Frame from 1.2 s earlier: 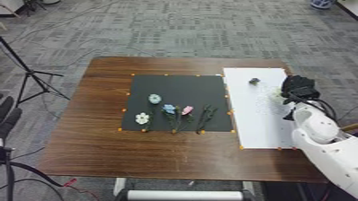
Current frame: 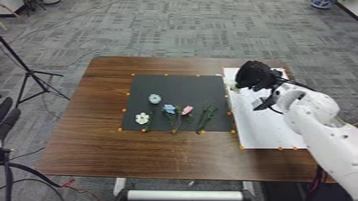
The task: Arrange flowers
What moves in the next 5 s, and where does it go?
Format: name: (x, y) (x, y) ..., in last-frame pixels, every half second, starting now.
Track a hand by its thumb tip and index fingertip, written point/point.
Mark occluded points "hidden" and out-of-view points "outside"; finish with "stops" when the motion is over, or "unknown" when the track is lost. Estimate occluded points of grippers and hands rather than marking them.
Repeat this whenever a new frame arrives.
cream white carnation flower head: (233, 85) (211, 93) (211, 99) (210, 101) (210, 104) stops
left hand: (18, 109)/(10, 98) (21, 108)/(13, 96) (18, 108)/(10, 96) (18, 108)/(10, 96) (18, 108)/(10, 97) (20, 108)/(11, 97) (26, 105)/(17, 95) (30, 106)/(23, 94) stops
right hand: (239, 89)/(236, 84) (219, 96)/(214, 92) (219, 101)/(214, 97) (225, 97)/(219, 86) (232, 93)/(225, 74) (239, 89)/(232, 66) (246, 88)/(244, 69) (251, 90)/(250, 78) (251, 91)/(250, 81) (242, 96)/(240, 87) (229, 105)/(225, 98)

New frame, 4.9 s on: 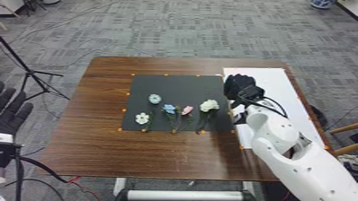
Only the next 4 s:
left hand: (30, 104)/(23, 93) (29, 104)/(21, 92) (26, 104)/(18, 92) (27, 104)/(19, 93) (26, 105)/(18, 93) (24, 104)/(14, 92) (22, 104)/(11, 92) (13, 99)/(2, 87) (13, 99)/(2, 88)
right hand: (230, 101)/(225, 94) (225, 118)/(221, 112) (223, 120)/(218, 109) (222, 119)/(218, 108) (231, 110)/(229, 98) (253, 92)/(252, 75) (276, 73)/(276, 52) (244, 79)/(263, 55) (248, 80)/(266, 58)

